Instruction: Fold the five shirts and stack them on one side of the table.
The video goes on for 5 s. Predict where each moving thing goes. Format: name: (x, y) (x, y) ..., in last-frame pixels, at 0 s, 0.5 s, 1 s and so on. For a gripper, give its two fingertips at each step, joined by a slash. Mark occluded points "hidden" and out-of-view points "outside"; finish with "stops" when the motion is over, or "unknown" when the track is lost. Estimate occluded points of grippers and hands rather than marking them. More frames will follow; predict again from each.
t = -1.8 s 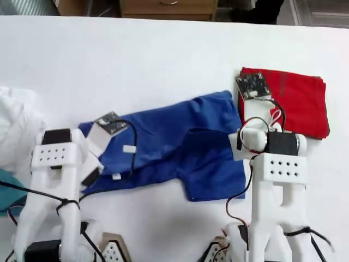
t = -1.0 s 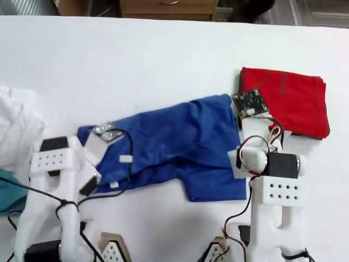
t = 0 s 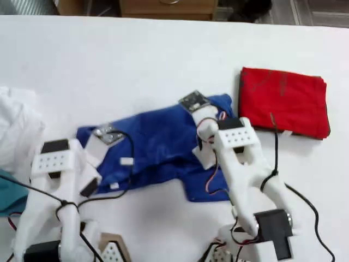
left gripper: (89, 179)/(86, 176) (89, 179)/(86, 176) (89, 179)/(86, 176) (89, 179)/(86, 176) (89, 179)/(86, 176) (89, 183)/(86, 180) (89, 184)/(86, 181) (89, 184)/(86, 181) (93, 185)/(82, 178) (87, 162)/(73, 155) (89, 147)/(74, 144)
right gripper: (203, 152)/(213, 147) (202, 152)/(212, 146) (203, 152)/(212, 146) (205, 154)/(209, 151) (204, 151)/(208, 149) (209, 163)/(212, 160) (210, 170)/(213, 167) (211, 177)/(214, 174) (209, 179)/(218, 172) (213, 146)/(224, 142) (205, 116)/(217, 112)

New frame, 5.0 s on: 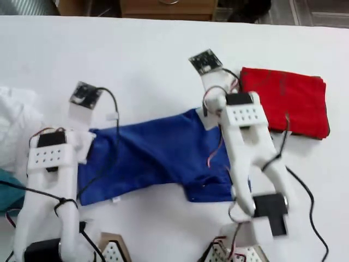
left gripper: (89, 147)/(74, 144) (83, 138)/(69, 135) (79, 131)/(65, 132) (86, 131)/(72, 130) (83, 136)/(69, 135) (73, 132)/(59, 134) (87, 128)/(73, 128) (90, 135)/(76, 134) (79, 131)/(66, 132) (78, 137)/(69, 138) (84, 149)/(80, 149)
right gripper: (205, 116)/(217, 112) (204, 114)/(216, 109) (219, 116)/(231, 112) (215, 108)/(227, 104) (210, 110)/(222, 106) (210, 115)/(222, 111) (214, 108)/(226, 103) (216, 106)/(228, 102) (214, 111)/(226, 106) (215, 123)/(224, 120) (216, 142)/(220, 140)

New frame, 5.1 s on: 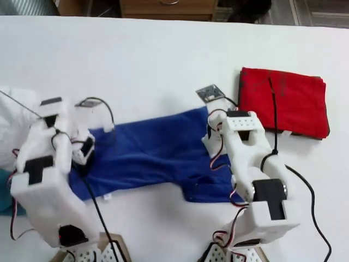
blue shirt: (162, 154) (155, 149) stops
left gripper: (86, 152)/(82, 151) (80, 136)/(77, 136) (82, 144)/(70, 140) (83, 151)/(73, 147) stops
right gripper: (216, 145)/(220, 144) (215, 129)/(219, 128) (199, 157)/(210, 151) (201, 168)/(211, 161) (192, 182)/(200, 173) (199, 177)/(208, 168) (198, 182)/(206, 173) (197, 188)/(204, 178) (195, 193)/(201, 183) (191, 195)/(196, 186) (198, 183)/(200, 180)

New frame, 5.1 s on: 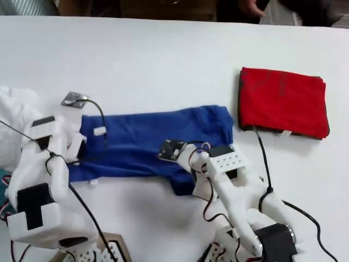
blue shirt: (154, 147) (152, 145) (151, 142) stops
right gripper: (198, 183)/(200, 180) (199, 164)/(201, 160) (201, 144)/(203, 141) (202, 124)/(204, 120) (213, 132)/(217, 126) (204, 145)/(211, 137) (194, 136)/(202, 129) (194, 137)/(202, 130) (188, 133)/(196, 126) (188, 126)/(196, 121) (213, 129)/(219, 125)

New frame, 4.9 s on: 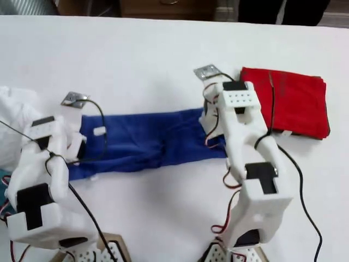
blue shirt: (149, 141) (149, 139) (148, 140) (147, 141) (142, 142) (135, 145) (127, 147) (140, 145) (153, 143) (166, 141) (166, 141)
left gripper: (83, 151)/(73, 147) (83, 151)/(73, 147) (78, 147)/(71, 146) (73, 143)/(68, 144) (67, 142)/(63, 144) (59, 144)/(55, 145) (51, 145)/(47, 146) (95, 142)/(91, 142) (138, 139)/(135, 138) (182, 136)/(178, 133) (188, 124)/(177, 116)
right gripper: (212, 131)/(219, 127) (215, 122)/(221, 118) (219, 129)/(227, 126) (223, 137)/(232, 133) (234, 149)/(244, 146) (251, 164)/(261, 163) (268, 179)/(278, 180) (267, 180)/(277, 182) (265, 182)/(275, 184) stops

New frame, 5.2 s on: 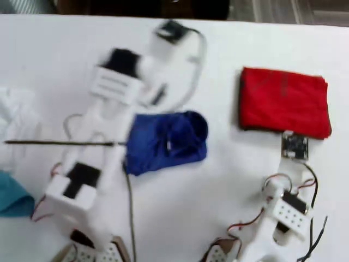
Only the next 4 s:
blue shirt: (166, 141) (166, 141) (166, 141) (166, 141) (168, 141) (171, 144) (172, 146) stops
left gripper: (156, 109)/(144, 103) (58, 130)/(42, 131) (43, 177)/(28, 184) (51, 191)/(36, 197) stops
right gripper: (264, 183)/(274, 185) (245, 160)/(255, 159) (184, 138)/(192, 133) (149, 130)/(156, 124) (169, 136)/(174, 132) (190, 150)/(194, 146) (188, 135)/(195, 130) (174, 120)/(183, 114) (156, 118)/(165, 112)

